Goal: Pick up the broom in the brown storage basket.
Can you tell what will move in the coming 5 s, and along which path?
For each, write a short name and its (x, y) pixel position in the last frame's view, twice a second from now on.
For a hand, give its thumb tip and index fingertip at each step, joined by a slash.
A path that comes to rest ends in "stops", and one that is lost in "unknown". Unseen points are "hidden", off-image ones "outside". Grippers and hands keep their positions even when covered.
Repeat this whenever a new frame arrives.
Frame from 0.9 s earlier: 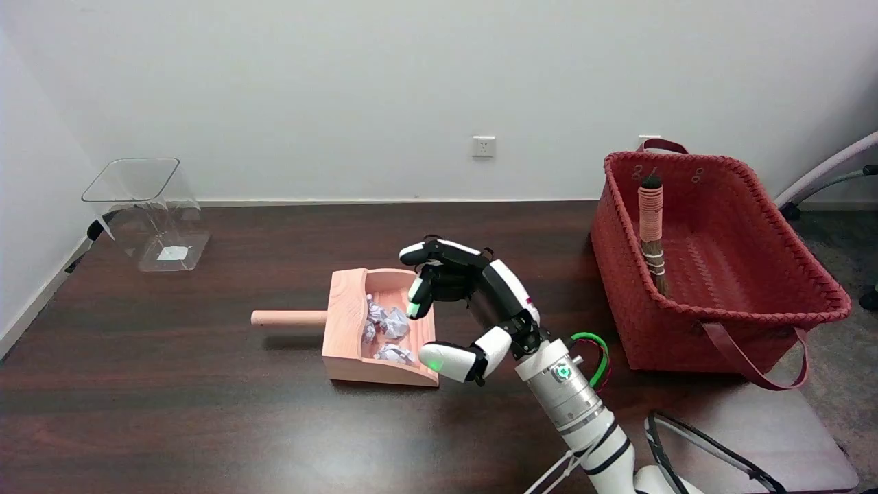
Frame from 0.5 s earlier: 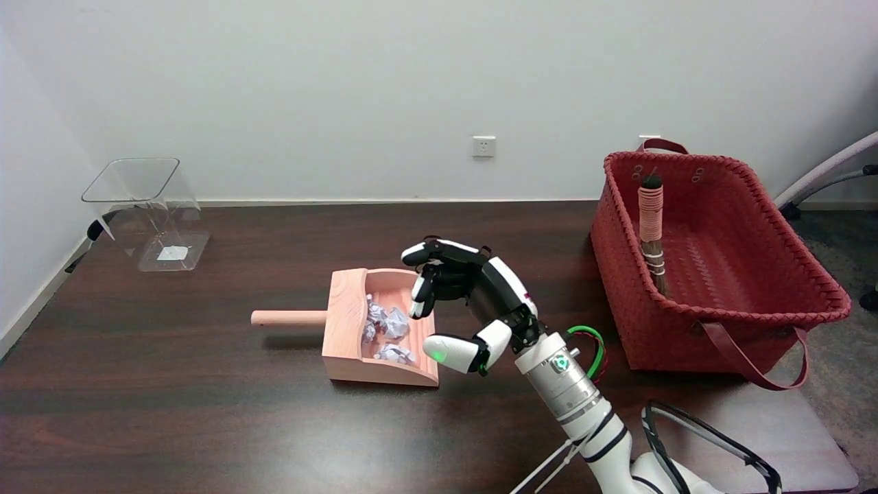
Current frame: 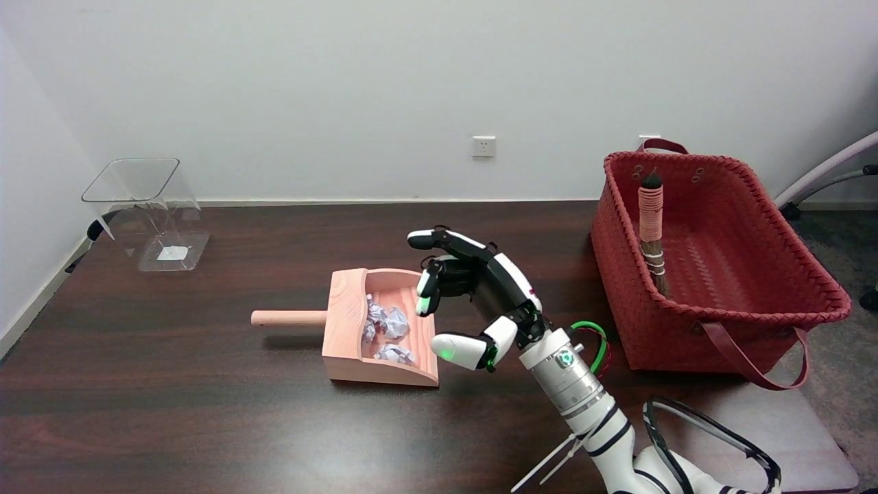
white and black robot hand: (434, 343)/(410, 240) (443, 325)/(418, 203) (457, 333)/(427, 150) (468, 332)/(435, 125) (496, 293)/(480, 79) (554, 244)/(568, 27) (580, 221)/(612, 7) (621, 200)/(668, 0) (642, 207)/(709, 14) (638, 227)/(699, 48) (633, 246)/(689, 82)

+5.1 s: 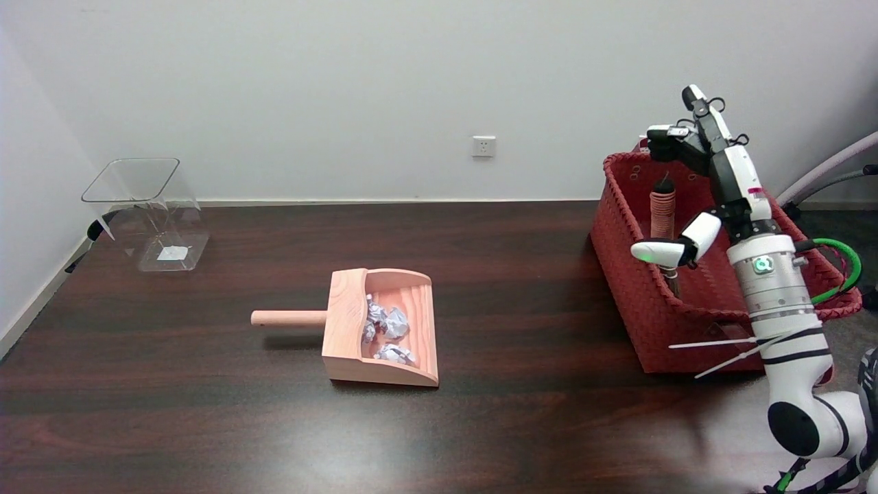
small broom with pink handle: (665, 248) (665, 248) (665, 248) (665, 248) (665, 248) (666, 249) (666, 249) (667, 250) (669, 242) (671, 218) (670, 176)
white and black robot hand: (632, 250)/(687, 89) (616, 258)/(668, 113) (607, 264)/(654, 125) (601, 263)/(646, 133) (599, 238)/(630, 142) (600, 224)/(626, 156) (602, 213)/(624, 171) (604, 204)/(623, 182) (610, 180)/(628, 167) (618, 144)/(640, 133) (615, 96)/(638, 84)

